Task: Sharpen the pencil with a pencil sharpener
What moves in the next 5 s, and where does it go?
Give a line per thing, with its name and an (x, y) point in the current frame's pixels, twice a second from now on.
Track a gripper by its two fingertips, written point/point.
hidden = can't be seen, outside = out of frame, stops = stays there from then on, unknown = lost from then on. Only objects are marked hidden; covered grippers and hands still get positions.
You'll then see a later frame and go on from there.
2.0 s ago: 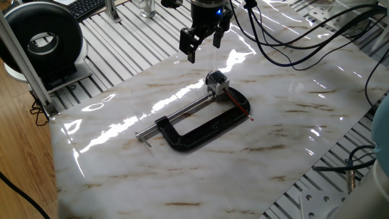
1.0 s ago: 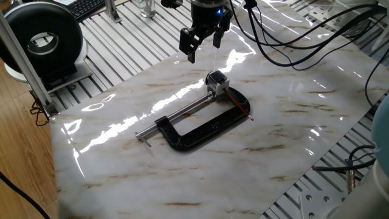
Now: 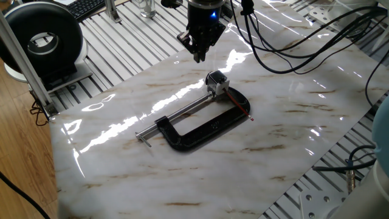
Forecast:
gripper: (200, 60)/(200, 60) (201, 60)/(201, 60) (203, 63)/(204, 63) (208, 68)/(209, 68) (209, 69)/(209, 69) (208, 66)/(208, 66) (207, 63)/(207, 63) (203, 60)/(204, 60) (199, 57)/(202, 56) (195, 56)/(196, 55) (203, 56)/(205, 54)

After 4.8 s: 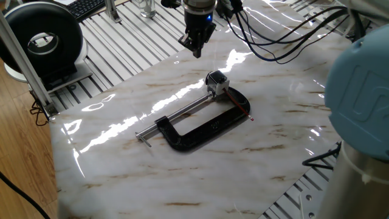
gripper: (197, 57)/(199, 56) (203, 57)/(208, 53) (198, 65)/(204, 60) (196, 72)/(202, 68) (199, 77)/(205, 73) (201, 79)/(207, 75) (202, 81)/(207, 77) (202, 82)/(208, 78) (202, 83)/(207, 79) (204, 82)/(206, 81) (206, 81)/(206, 81)

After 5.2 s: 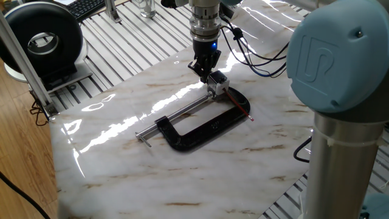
gripper: (206, 81)/(206, 81) (208, 80)/(208, 80) (212, 79)/(213, 79) (217, 78)/(217, 78) (219, 77)/(219, 77) (217, 78)/(217, 77) (213, 77)/(213, 77) (210, 76)/(210, 76) (207, 75)/(207, 75) (205, 74)/(205, 74) (201, 72)/(201, 72)

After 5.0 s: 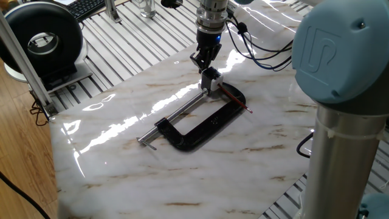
gripper: (201, 72)/(201, 72) (201, 71)/(201, 71) (209, 70)/(209, 70) (217, 69)/(217, 69) (220, 68)/(220, 68) (220, 67)/(220, 67) (214, 67)/(215, 67) (215, 63)/(216, 63) (210, 61)/(210, 60) (202, 62)/(203, 61) (198, 65)/(198, 65)

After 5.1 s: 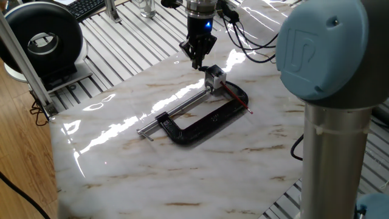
gripper: (196, 66)/(197, 66) (193, 70)/(194, 70) (193, 74)/(193, 74) (197, 74)/(198, 74) (199, 75)/(199, 75) (199, 75)/(202, 73) (195, 76)/(203, 71) (196, 70)/(203, 66) (196, 52)/(196, 52) (194, 44)/(195, 44) (195, 43)/(195, 43)

